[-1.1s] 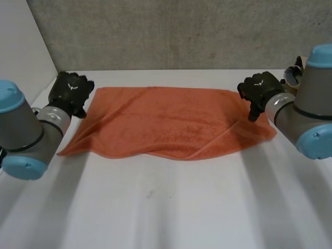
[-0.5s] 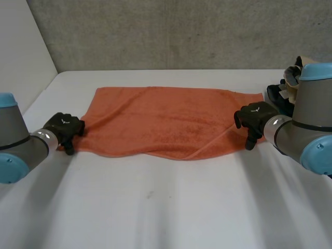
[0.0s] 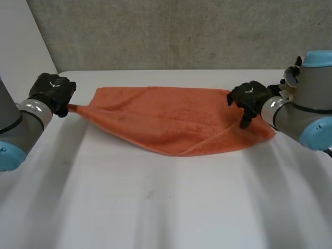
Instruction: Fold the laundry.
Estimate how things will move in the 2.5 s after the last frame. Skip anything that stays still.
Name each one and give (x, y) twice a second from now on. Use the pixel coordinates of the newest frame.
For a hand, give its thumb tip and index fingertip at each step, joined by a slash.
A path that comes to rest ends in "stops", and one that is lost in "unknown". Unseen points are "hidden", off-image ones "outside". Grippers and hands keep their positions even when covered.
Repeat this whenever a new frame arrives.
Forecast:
orange towel: (175, 119) (175, 118) (175, 115) (179, 160) (171, 141) (163, 122)
left gloved robot hand: (64, 113)/(72, 101) (66, 109)/(73, 99) (63, 110)/(70, 100) (41, 179)/(54, 167) (49, 159)/(59, 147) (57, 139)/(64, 127)
right gloved robot hand: (243, 127)/(230, 104) (244, 134)/(229, 115) (257, 126)/(248, 117) (310, 191)/(287, 176) (288, 166)/(270, 152) (265, 141)/(253, 128)

